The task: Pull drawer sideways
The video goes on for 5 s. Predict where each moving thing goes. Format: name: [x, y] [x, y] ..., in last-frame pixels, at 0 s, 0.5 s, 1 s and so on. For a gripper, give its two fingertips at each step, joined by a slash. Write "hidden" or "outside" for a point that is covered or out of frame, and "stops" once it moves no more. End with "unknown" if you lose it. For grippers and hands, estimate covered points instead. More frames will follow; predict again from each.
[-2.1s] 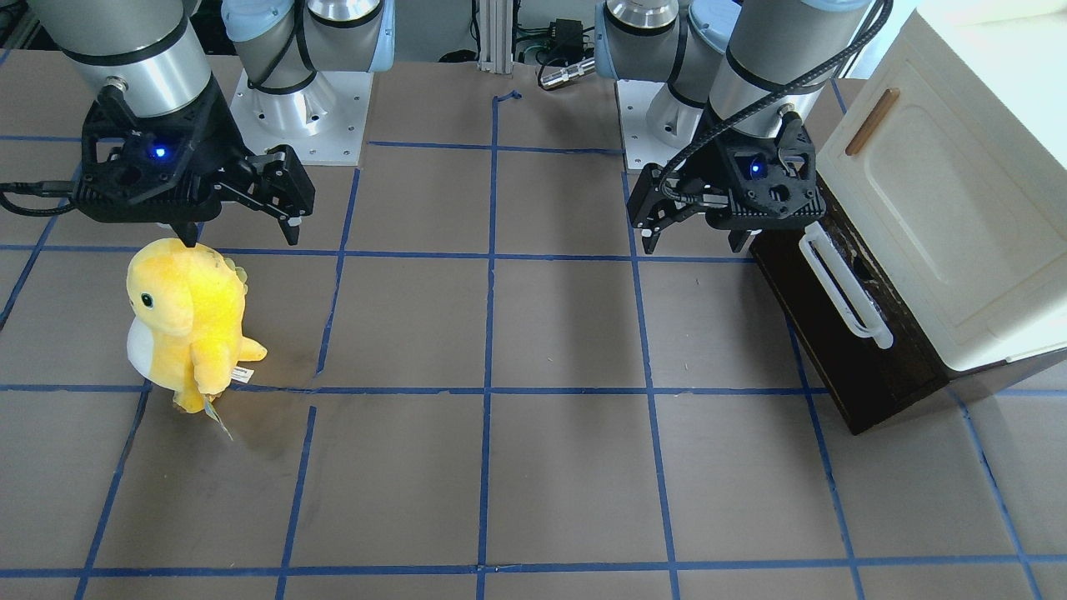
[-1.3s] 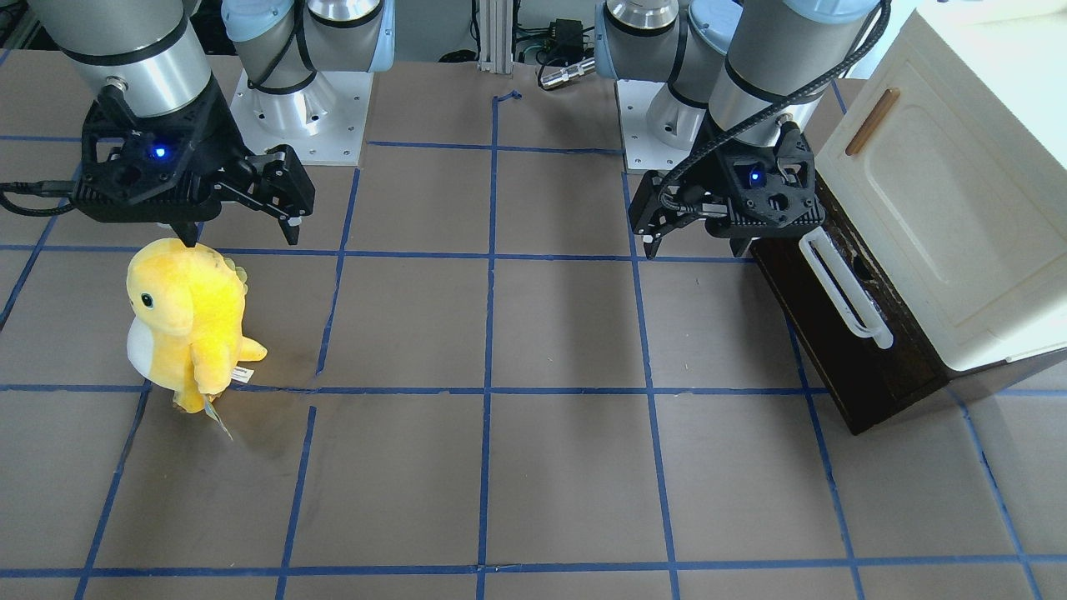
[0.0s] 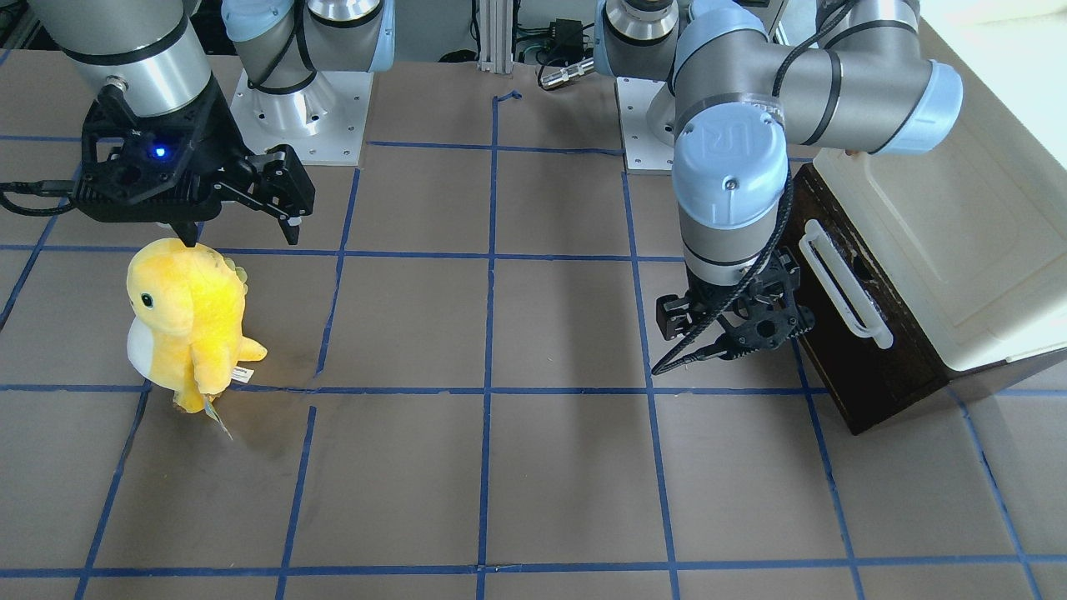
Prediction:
robot's left gripper: [759, 306]/[690, 334] [783, 302]/[716, 332] [807, 296]/[747, 329] [819, 303]/[764, 337] [829, 284]/[772, 313] [846, 281]/[791, 306] [870, 275]/[815, 299] [876, 273]/[823, 300] [866, 276]/[824, 302] [862, 275]/[828, 298] [850, 277]/[823, 296]

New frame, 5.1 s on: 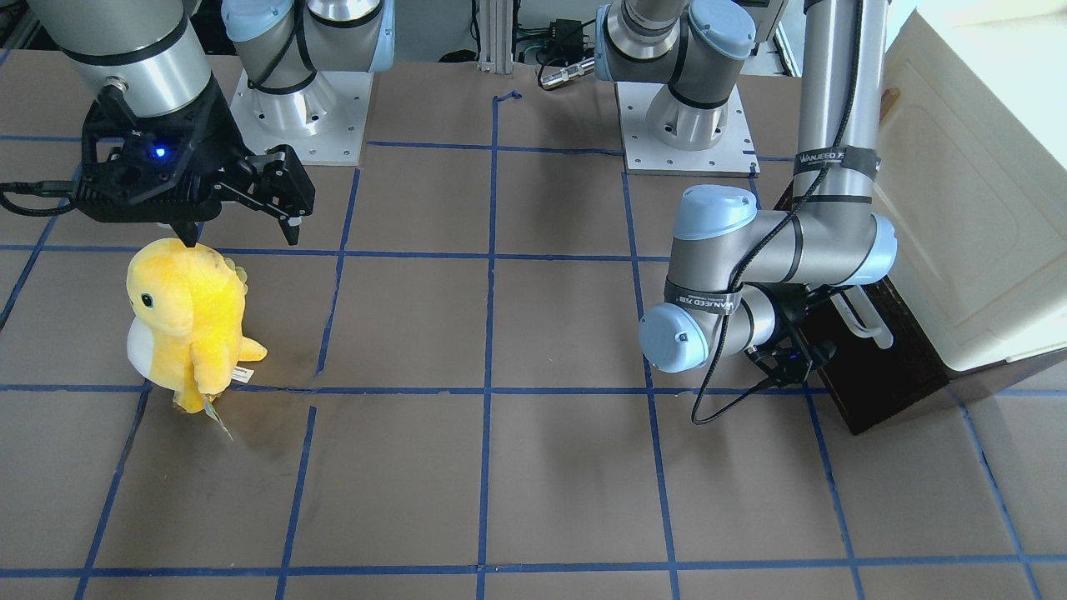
robot's left gripper: [848, 278]/[823, 295] [846, 279]/[825, 294] [844, 281]/[827, 292] [843, 282]/[829, 292] [837, 282]/[828, 288] [837, 280]/[828, 286] [838, 285]/[828, 291] [837, 289]/[828, 296] [837, 288]/[827, 295] [829, 286]/[819, 293] [825, 286]/[816, 292]

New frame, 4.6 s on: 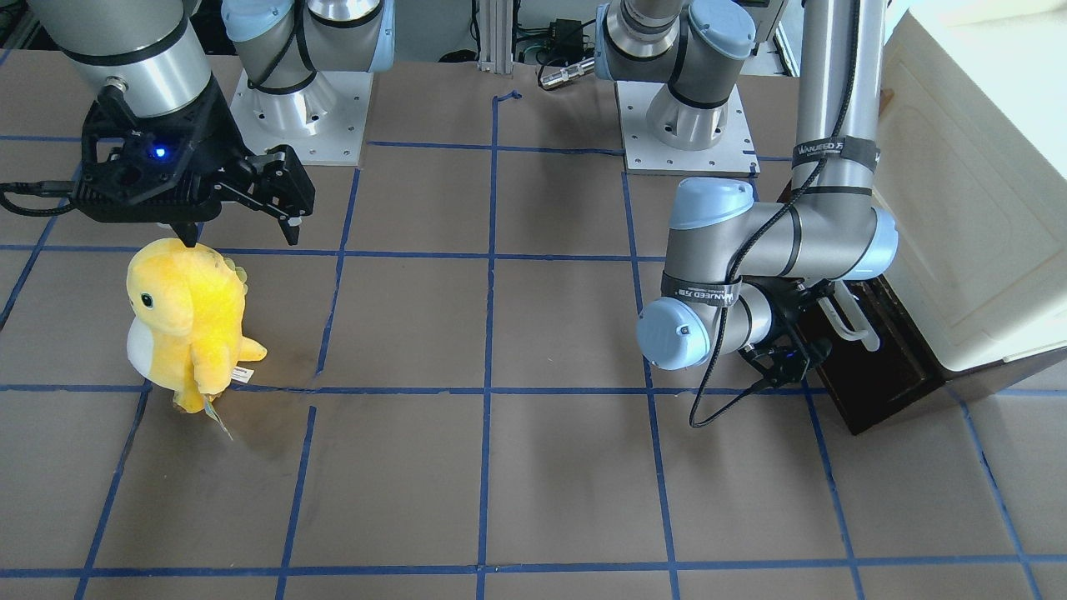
robot's left gripper: [827, 286]/[818, 293] [824, 286]/[815, 292] [828, 290]/[818, 297] [825, 293]/[816, 300] [820, 293]/[811, 299] [816, 293]/[807, 300] [816, 294]/[807, 300] [815, 294]/[805, 300] [808, 295]/[799, 301] stops

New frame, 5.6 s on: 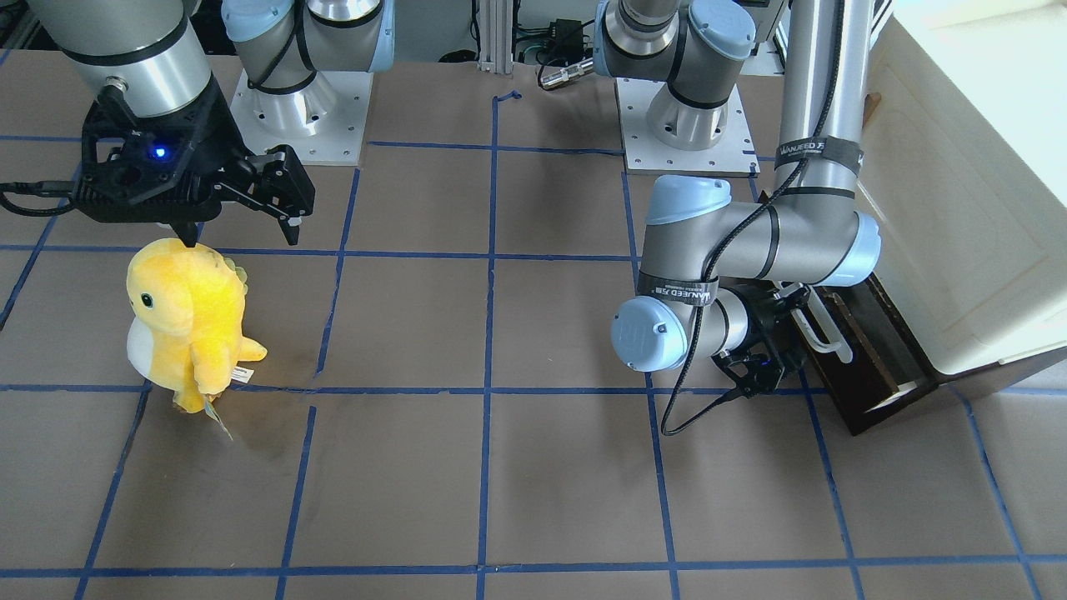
robot's left gripper: [800, 299]/[791, 305] [803, 299]/[793, 305] [795, 301]/[786, 307] [792, 303]/[783, 309] [786, 304]/[777, 311] [785, 305]/[775, 311] [784, 305]/[774, 311] [783, 306]/[773, 312] [775, 311]/[765, 317] [763, 311]/[754, 317] [767, 308]/[751, 318]

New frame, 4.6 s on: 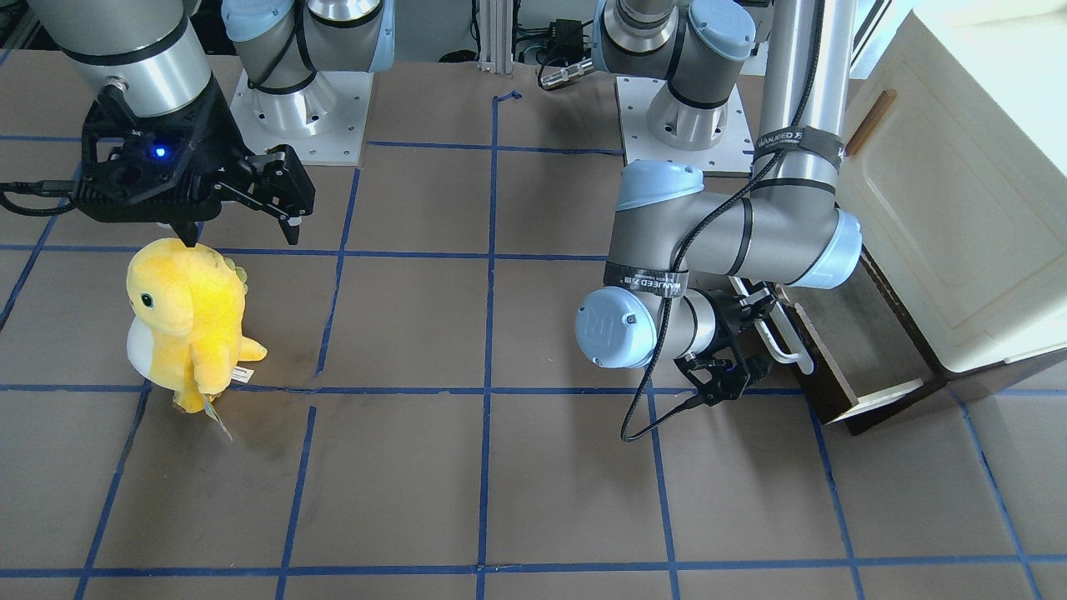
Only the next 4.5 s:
robot's left gripper: [763, 311]/[753, 317] [770, 305]/[747, 320] [784, 282]/[726, 320] [753, 245]/[689, 289] [738, 168]/[666, 205] [766, 170]/[681, 191] [785, 187]/[698, 198] [762, 184]/[678, 190] [766, 180]/[682, 188] [771, 178]/[686, 186]

